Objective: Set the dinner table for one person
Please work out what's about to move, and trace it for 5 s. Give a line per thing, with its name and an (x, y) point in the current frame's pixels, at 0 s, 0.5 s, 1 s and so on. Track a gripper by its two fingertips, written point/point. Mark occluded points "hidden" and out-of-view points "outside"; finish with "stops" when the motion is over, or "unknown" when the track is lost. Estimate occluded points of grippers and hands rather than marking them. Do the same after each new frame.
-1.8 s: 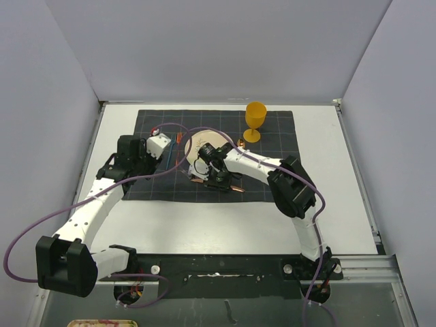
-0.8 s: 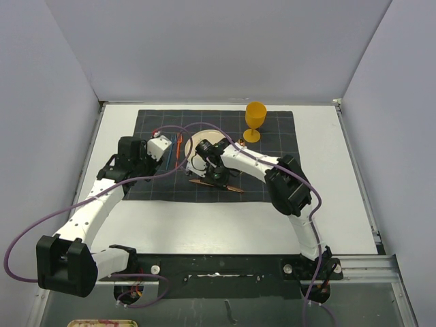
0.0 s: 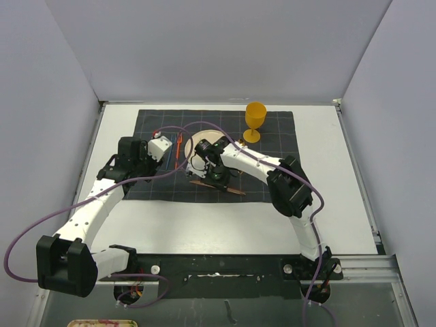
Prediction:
copper knife: (218, 187) (226, 173) (233, 165) (243, 161) (250, 162) stops
robot's left gripper: (147, 164)/(154, 170) (146, 163)/(154, 169) (147, 160)/(154, 166) (151, 160)/(158, 166) (154, 160)/(161, 166) (158, 161)/(165, 167) stops
robot's right gripper: (225, 190)/(225, 187) (228, 178)/(230, 175) (236, 170)/(239, 168) (243, 166)/(247, 165) (247, 165)/(250, 164) (255, 164)/(257, 164) (257, 164)/(258, 164) (259, 171)/(262, 171) (252, 167)/(256, 166) (249, 167)/(255, 166) (249, 170)/(254, 169)

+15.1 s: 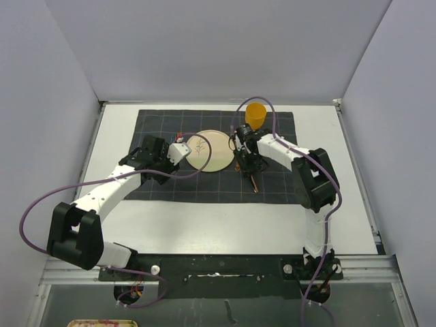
copper knife: (248, 171) (248, 171) (248, 171) (248, 171) (249, 171) (249, 171) (249, 173) (250, 173) (250, 168) (248, 162) (247, 159)
robot's right gripper: (245, 176)/(250, 174) (246, 176)/(251, 174) (248, 176)/(252, 174) (247, 176)/(251, 175) (247, 176)/(251, 175) (248, 176)/(251, 175) (248, 177)/(252, 176) (250, 176)/(253, 175) (250, 170)/(253, 169) (247, 166)/(251, 166) (247, 163)/(251, 163)

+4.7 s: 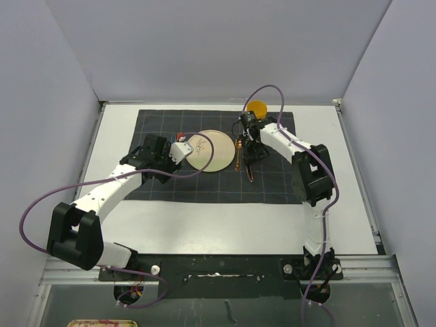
robot's right gripper: (247, 163)/(250, 163) (248, 161)/(251, 161) (246, 162)/(249, 162) (245, 162)/(248, 162) (245, 165)/(248, 165) (246, 164)/(248, 164) (245, 160)/(247, 160) (246, 165)/(250, 165) (246, 161)/(251, 160) (247, 135)/(253, 133) (249, 112)/(254, 108)

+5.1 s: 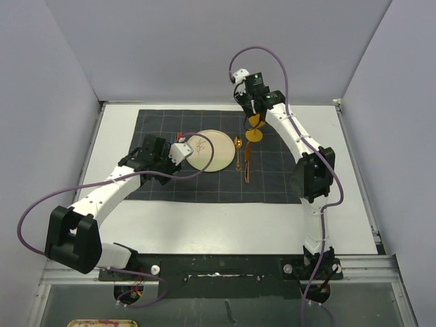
robot's right gripper: (250, 110)/(256, 106) (253, 112)/(259, 107) (251, 115)/(257, 111) (252, 118)/(256, 116) (253, 117)/(255, 115) (252, 109)/(254, 107) (247, 112)/(249, 111) (245, 111)/(247, 110) stops

